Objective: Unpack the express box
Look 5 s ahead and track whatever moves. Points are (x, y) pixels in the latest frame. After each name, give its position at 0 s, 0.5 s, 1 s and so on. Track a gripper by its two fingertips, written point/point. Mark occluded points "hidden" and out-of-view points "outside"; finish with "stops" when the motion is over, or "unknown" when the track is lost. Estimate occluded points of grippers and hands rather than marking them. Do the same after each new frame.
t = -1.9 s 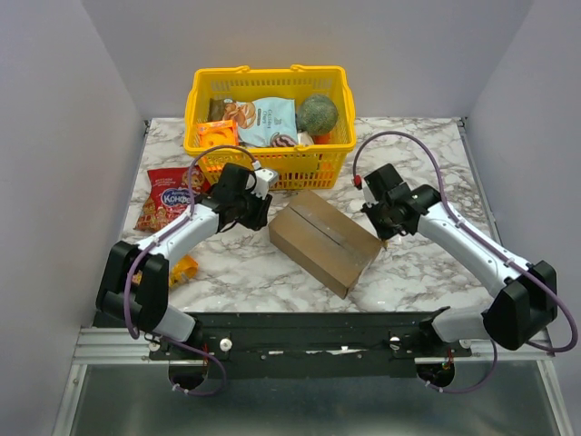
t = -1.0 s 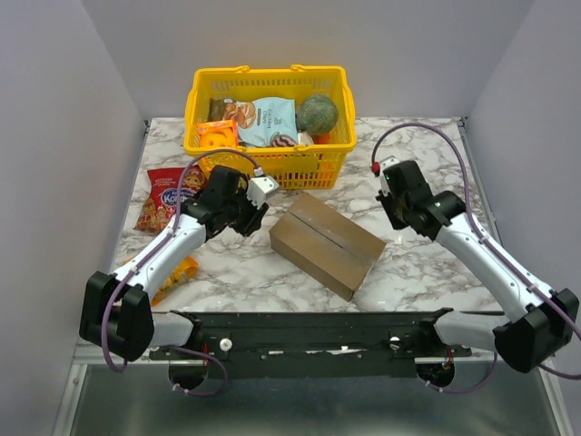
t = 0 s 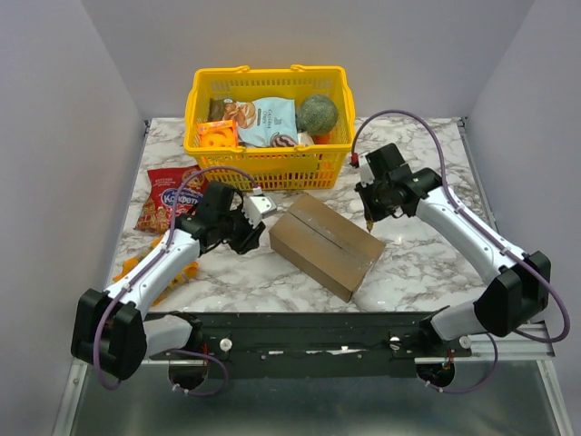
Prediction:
brown cardboard box: (327, 246) (327, 246) (304, 262) (304, 262) (304, 262) (304, 262) (301, 260) (287, 250) stops
yellow utility knife: (369, 221) (367, 207) (292, 211) (352, 190) (412, 201) (397, 225) (369, 247) (348, 219) (383, 195) (367, 218) (365, 219)
robot's left gripper: (254, 237)/(259, 245) (248, 222)/(255, 229) (237, 223)/(244, 232) (283, 270)/(281, 293) (306, 258)/(305, 276) (318, 222)/(321, 241) (275, 191)/(282, 209) (268, 197)/(276, 215) (298, 200)/(305, 216) (293, 234)/(297, 251) (298, 233)/(301, 249)
robot's right gripper: (370, 216)/(372, 215) (359, 204)/(361, 202) (284, 208)/(286, 205) (364, 166)/(367, 164) (413, 197)/(416, 197) (398, 221)/(400, 221) (369, 249)/(371, 248) (347, 216)/(348, 214) (387, 192)/(388, 193) (373, 215)/(373, 216) (365, 215)/(365, 217)

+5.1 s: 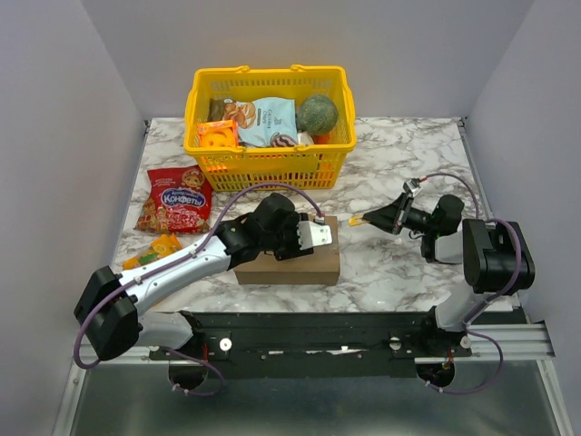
brown cardboard box: (287, 250) (287, 250) (287, 250) (286, 251) (285, 252) (285, 253) (287, 253) (282, 252) (285, 239) (287, 231) (290, 226)
yellow utility knife: (364, 219) (361, 221) (359, 222) (357, 225) (354, 230) (351, 234) (353, 235) (349, 230) (352, 222) (350, 225) (349, 231)
robot's left gripper: (298, 233)/(301, 249) (297, 236)/(300, 251) (297, 235)/(300, 251) (297, 236)/(300, 251) (301, 236)/(305, 251) (303, 235)/(308, 249) (305, 233)/(309, 247) (306, 233)/(309, 247) (311, 228)/(313, 234) (312, 226)/(313, 228) (282, 202)/(291, 212)
robot's right gripper: (365, 216)/(365, 217) (362, 219)/(362, 220) (359, 220)/(359, 221) (357, 221)/(357, 223) (357, 228)/(357, 229) (352, 231)/(352, 233) (354, 232)/(354, 233) (346, 227)/(347, 228) (349, 220)/(350, 221) (353, 225)/(353, 227) (352, 227)/(352, 228)

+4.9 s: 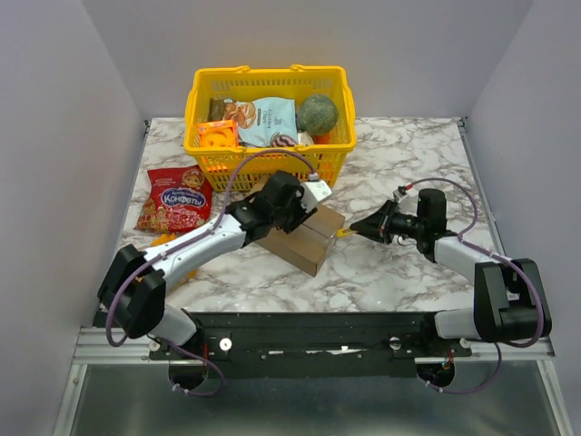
brown cardboard box: (290, 226) (290, 226) (290, 226) (288, 226) (290, 226) (291, 225) (292, 222) (293, 222) (293, 223) (279, 242) (275, 248)
yellow utility knife: (349, 231) (348, 231) (348, 231) (348, 231) (352, 232) (353, 238) (352, 244) (361, 226) (366, 193) (338, 227) (343, 235)
robot's left gripper: (293, 208)/(300, 218) (223, 204)/(233, 210) (259, 223)/(267, 246) (303, 237)/(304, 258) (317, 244)/(318, 265) (320, 244)/(322, 264) (321, 237)/(324, 257) (306, 232)/(312, 253) (246, 248)/(246, 248) (227, 262)/(227, 262) (225, 247)/(230, 253)
robot's right gripper: (352, 227)/(352, 229) (351, 227)/(352, 229) (350, 227)/(351, 229) (350, 227)/(351, 229) (354, 230)/(355, 232) (356, 232)/(357, 234) (352, 244)/(353, 246) (373, 229)/(375, 230) (367, 190)/(369, 190) (333, 216)/(335, 214) (343, 234)/(345, 232)

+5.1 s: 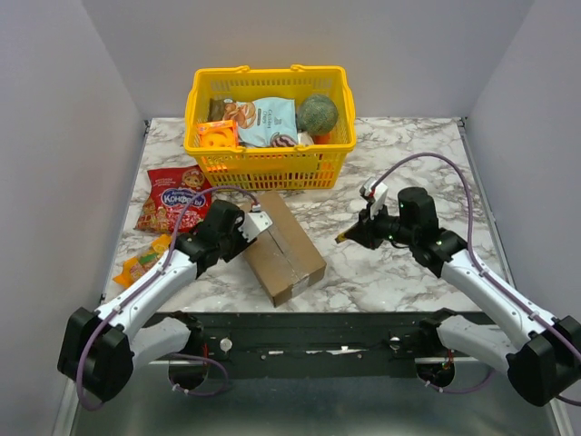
brown cardboard box: (275, 248) (318, 236) (343, 246) (345, 248) (328, 256) (313, 261) (305, 251) (298, 241) (297, 237) stops
yellow utility knife: (348, 233) (348, 256) (354, 246) (391, 200) (381, 228) (370, 232) (367, 236) (368, 236) (377, 225) (385, 224) (383, 220)
robot's left gripper: (230, 237)/(237, 247) (290, 217)/(293, 232) (287, 204)/(295, 222) (275, 230)/(280, 250) (277, 230)/(281, 250) (323, 275)/(320, 297) (291, 273)/(288, 290) (248, 235)/(252, 254) (273, 238)/(275, 259) (306, 249)/(302, 268) (313, 247)/(311, 265)
robot's right gripper: (346, 233)/(348, 231) (349, 267)/(350, 265) (338, 255)/(338, 252) (408, 186)/(411, 185) (387, 225)/(389, 224) (367, 229)/(370, 227) (373, 238)/(375, 238) (368, 233)/(370, 233) (380, 221)/(381, 222) (392, 217)/(392, 219) (387, 217)/(387, 219)

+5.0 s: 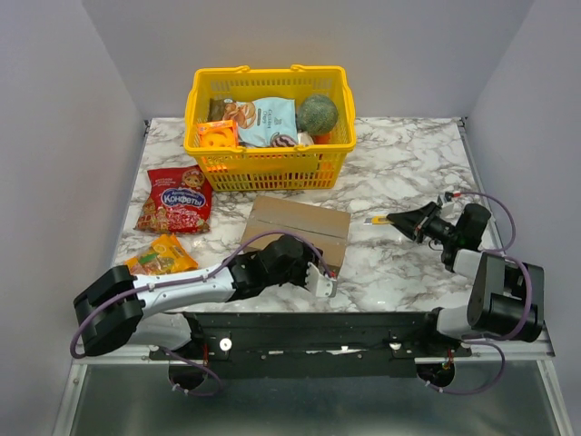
yellow utility knife: (383, 220) (378, 222) (374, 218) (371, 215) (368, 214) (368, 218) (371, 221) (370, 219) (367, 214) stops
robot's left gripper: (313, 247)/(310, 266) (317, 244)/(315, 262) (317, 244)/(315, 262) (317, 244)/(315, 262) (317, 244)/(316, 262) (316, 243)/(317, 261) (317, 243)/(318, 261) (318, 240)/(319, 258) (331, 238)/(332, 257) (335, 240)/(338, 258) (333, 240)/(337, 257)
robot's right gripper: (388, 217)/(388, 219) (382, 219)/(382, 220) (376, 215)/(376, 217) (375, 212)/(375, 214) (370, 212)/(370, 214) (372, 216)/(372, 218) (376, 221)/(376, 222) (372, 215)/(373, 217) stops

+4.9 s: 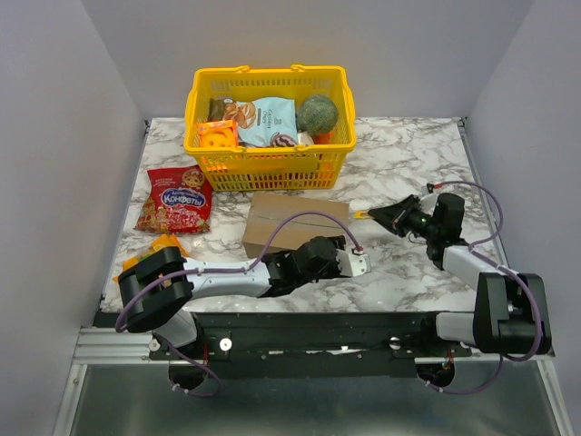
brown cardboard box: (296, 229) (297, 228) (300, 225) (303, 221) (292, 205) (292, 205) (273, 212) stops
yellow utility knife: (367, 214) (368, 215) (371, 216) (374, 216) (369, 242) (372, 213) (347, 224) (354, 207) (349, 191) stops
robot's left gripper: (333, 240)/(337, 257) (333, 239)/(337, 255) (337, 237)/(341, 252) (340, 232)/(344, 246) (323, 213)/(329, 224) (299, 229)/(306, 244) (282, 214)/(290, 230) (301, 226)/(304, 246) (309, 225)/(311, 243) stops
robot's right gripper: (370, 214)/(370, 216) (371, 215)/(372, 217) (374, 217)/(375, 219) (375, 219)/(376, 221) (373, 245)/(373, 247) (374, 217)/(375, 219) (351, 228)/(353, 228) (357, 210)/(358, 211) (353, 194)/(353, 195) (351, 195)/(352, 197) (349, 198)/(350, 200)

